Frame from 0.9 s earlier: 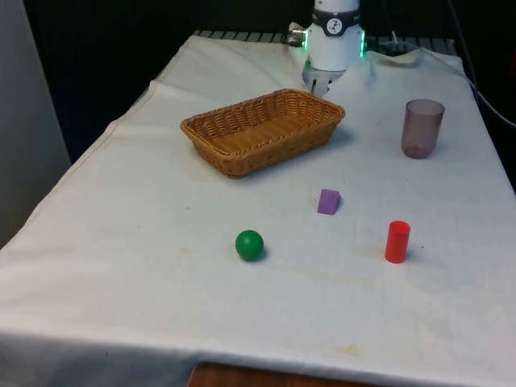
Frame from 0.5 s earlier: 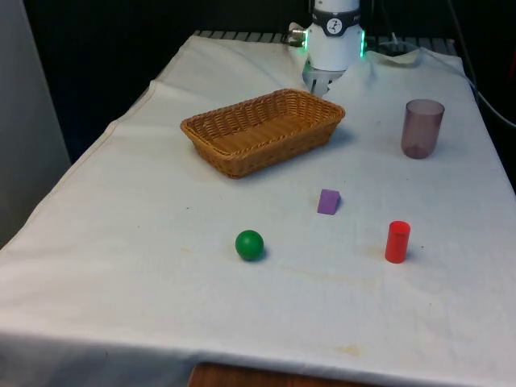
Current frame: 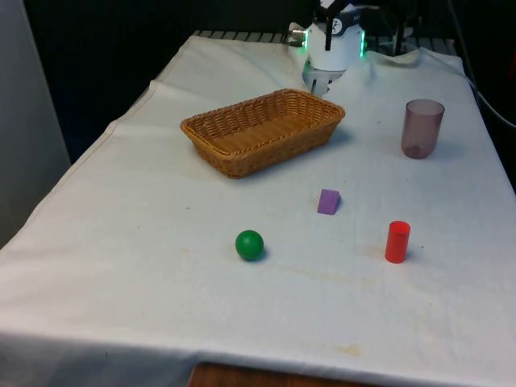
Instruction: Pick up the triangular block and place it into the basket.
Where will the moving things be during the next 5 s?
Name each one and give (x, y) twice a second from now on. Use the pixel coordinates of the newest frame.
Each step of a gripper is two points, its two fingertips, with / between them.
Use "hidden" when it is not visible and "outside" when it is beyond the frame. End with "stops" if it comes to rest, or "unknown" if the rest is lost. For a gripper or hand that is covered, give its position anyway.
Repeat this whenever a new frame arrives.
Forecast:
purple triangular block: (329, 202) (329, 202) (329, 202) (329, 202) (329, 202) (329, 202) (329, 202) (329, 202) (327, 202) (328, 194) (331, 174)
black two-finger gripper: (327, 50)/(397, 54) (339, 88)/(407, 92) (330, 110)/(395, 115) (321, 133)/(383, 138) (312, 156)/(371, 160) (307, 167)/(364, 173) (305, 179)/(358, 184) (304, 191)/(353, 195) (312, 198)/(342, 201) (317, 193)/(339, 194) (320, 173)/(343, 174)

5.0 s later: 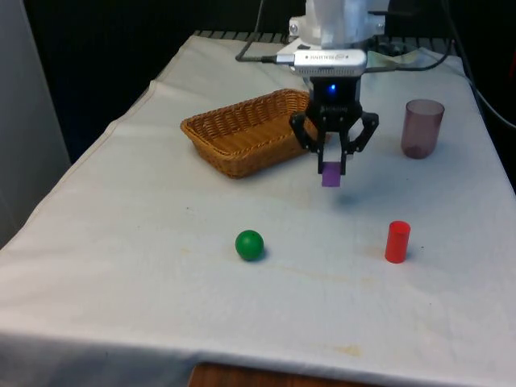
purple triangular block: (331, 174) (335, 146) (332, 114) (318, 94) (299, 90) (281, 100) (263, 114) (256, 121) (256, 130) (260, 132) (264, 135)
black two-finger gripper: (320, 173)/(343, 174) (323, 145)/(347, 146) (321, 113)/(343, 114) (307, 94)/(329, 94) (289, 90)/(310, 90) (272, 100)/(291, 100) (253, 114)/(272, 114) (245, 120)/(265, 121) (239, 126)/(266, 127) (235, 118)/(271, 120) (231, 110)/(276, 112)

